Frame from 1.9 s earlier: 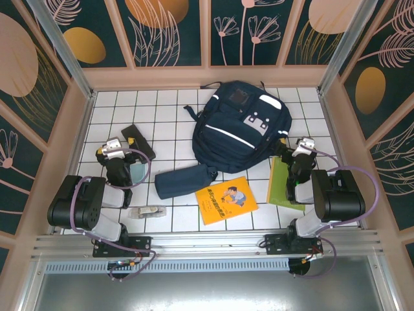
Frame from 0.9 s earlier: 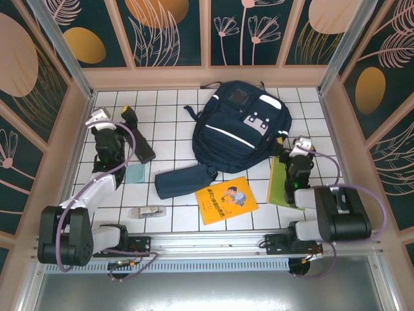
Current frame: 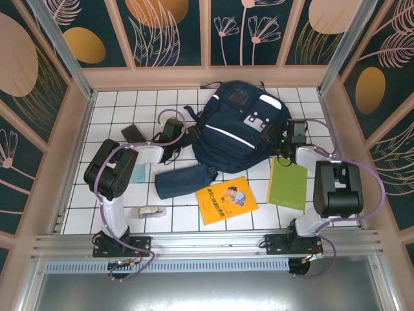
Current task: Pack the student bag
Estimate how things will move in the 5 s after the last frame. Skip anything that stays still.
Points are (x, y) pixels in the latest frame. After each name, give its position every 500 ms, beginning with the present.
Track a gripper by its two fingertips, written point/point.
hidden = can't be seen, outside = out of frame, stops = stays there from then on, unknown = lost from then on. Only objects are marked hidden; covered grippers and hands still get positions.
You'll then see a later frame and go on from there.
navy backpack: (239, 127) (236, 123) (234, 118) (234, 118) (231, 119) (231, 123) (236, 129) (231, 125) (229, 120) stops
robot's left gripper: (178, 142)/(195, 133) (200, 141)/(212, 135) (196, 136)/(212, 130) (182, 114)/(196, 107) (197, 110)/(198, 110) (203, 127)/(203, 127) (203, 114)/(203, 114) (199, 123)/(199, 123) (202, 124)/(202, 124) (205, 116)/(205, 115) (203, 121)/(203, 121)
robot's right gripper: (265, 133)/(279, 145) (257, 111)/(265, 120) (261, 94)/(274, 103) (258, 134)/(271, 144) (256, 130)/(266, 140) (265, 105)/(277, 116) (256, 119)/(272, 127) (261, 127)/(273, 134) (262, 74)/(278, 82) (220, 119)/(231, 122) (206, 142)/(214, 145)

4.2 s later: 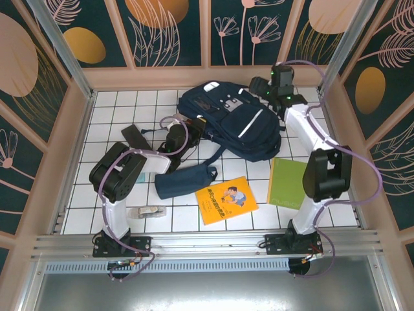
navy backpack: (231, 120) (229, 118) (227, 117) (226, 115) (223, 114) (221, 112) (238, 118) (242, 120) (242, 121) (237, 120) (234, 114)
robot's left gripper: (204, 121)/(204, 121) (204, 117)/(204, 117) (200, 124)/(201, 124) (198, 123)/(198, 123) (198, 120)/(198, 120) (196, 117)/(196, 116) (200, 100)/(203, 93) (189, 119)/(195, 109) (215, 124)/(215, 124) (208, 124)/(208, 123) (204, 113)/(204, 112)
robot's right gripper: (255, 84)/(271, 90) (211, 140)/(219, 143) (204, 140)/(213, 143) (209, 136)/(211, 136) (216, 139)/(217, 139) (242, 148)/(243, 148) (215, 148)/(215, 148) (208, 141)/(208, 141) (213, 150)/(213, 150) (253, 162)/(253, 162) (251, 145)/(251, 145)

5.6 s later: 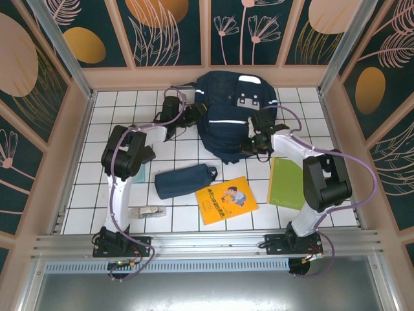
navy backpack: (235, 115) (234, 116) (234, 115) (234, 113) (230, 114) (223, 117) stops
robot's left gripper: (198, 115)/(205, 108) (206, 132)/(213, 118) (211, 143)/(220, 128) (207, 139)/(217, 126) (198, 137)/(210, 124) (182, 135)/(194, 121) (191, 143)/(202, 128) stops
robot's right gripper: (243, 150)/(243, 150) (244, 148)/(244, 148) (244, 148)/(244, 148) (257, 147)/(258, 147) (257, 145)/(258, 146) (231, 151)/(239, 152) (221, 155)/(228, 155) (220, 153)/(226, 154) (218, 153)/(224, 153) (216, 150)/(221, 149) (216, 152)/(221, 151)

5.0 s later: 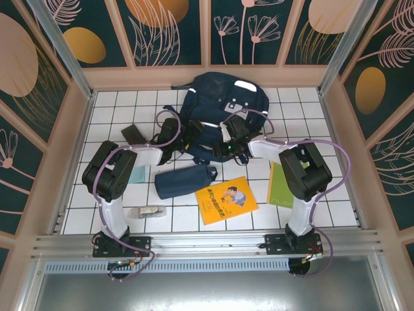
navy backpack: (223, 116) (224, 115) (234, 117) (233, 115) (235, 115) (234, 115) (227, 115) (221, 116) (222, 116) (227, 117) (227, 116)
robot's left gripper: (189, 141)/(200, 127) (187, 136)/(198, 123) (186, 127)/(197, 113) (178, 139)/(189, 125) (199, 136)/(202, 131) (201, 134)/(202, 132) (198, 131)/(200, 129) (187, 129)/(188, 127) (186, 133)/(188, 130) (202, 150)/(208, 141) (215, 157)/(223, 150)
robot's right gripper: (216, 152)/(221, 151) (217, 149)/(217, 149) (224, 154)/(224, 154) (220, 146)/(220, 146) (217, 145)/(218, 145) (239, 153)/(239, 153) (259, 141)/(259, 141) (279, 141)/(279, 141) (262, 134)/(271, 135) (246, 141)/(258, 150) (245, 115)/(256, 124)

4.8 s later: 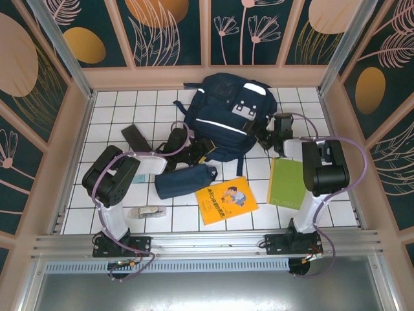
green notebook: (287, 183) (287, 183) (280, 182) (272, 180) (264, 179) (261, 179) (260, 180) (258, 180) (256, 176) (257, 158) (257, 141)
orange picture book: (226, 200) (226, 200) (225, 200) (224, 201) (223, 201) (221, 202) (217, 202) (212, 202) (208, 201) stops
robot's left gripper: (206, 156)/(214, 147) (212, 154)/(224, 148) (207, 143)/(221, 138) (199, 139)/(217, 139) (204, 133)/(220, 133) (236, 162)/(249, 161) (238, 165)/(251, 164) (238, 163)/(251, 160) (238, 162)/(251, 159) (238, 160)/(252, 157) (238, 137)/(247, 128)
robot's right gripper: (245, 128)/(255, 137) (252, 114)/(267, 125) (281, 151)/(300, 164) (292, 167)/(306, 184) (271, 166)/(281, 176) (270, 168)/(280, 177) (269, 173)/(280, 181) (266, 178)/(275, 184) (267, 179)/(269, 180) (273, 162)/(273, 163) (275, 135)/(275, 135)

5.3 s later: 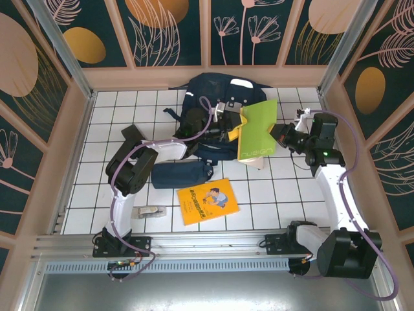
green notebook: (257, 130) (254, 130) (250, 124) (244, 113) (244, 113) (260, 111) (285, 123) (283, 126) (282, 128) (282, 130) (286, 130)
robot's left gripper: (242, 131)/(246, 122) (243, 134)/(246, 125) (244, 128)/(245, 127) (236, 112)/(236, 112) (234, 114)/(234, 114) (234, 122)/(241, 116) (220, 118)/(232, 125) (221, 131)/(232, 141) (224, 137)/(234, 147) (226, 140)/(230, 145) (243, 118)/(243, 118)
robot's right gripper: (269, 129)/(269, 129) (265, 130)/(265, 130) (266, 133)/(268, 135) (252, 139)/(262, 152) (238, 128)/(243, 139) (260, 122)/(260, 123) (282, 135)/(282, 136) (280, 138)/(280, 138) (279, 140)/(280, 141) (279, 141)/(280, 141) (292, 138)/(292, 139)

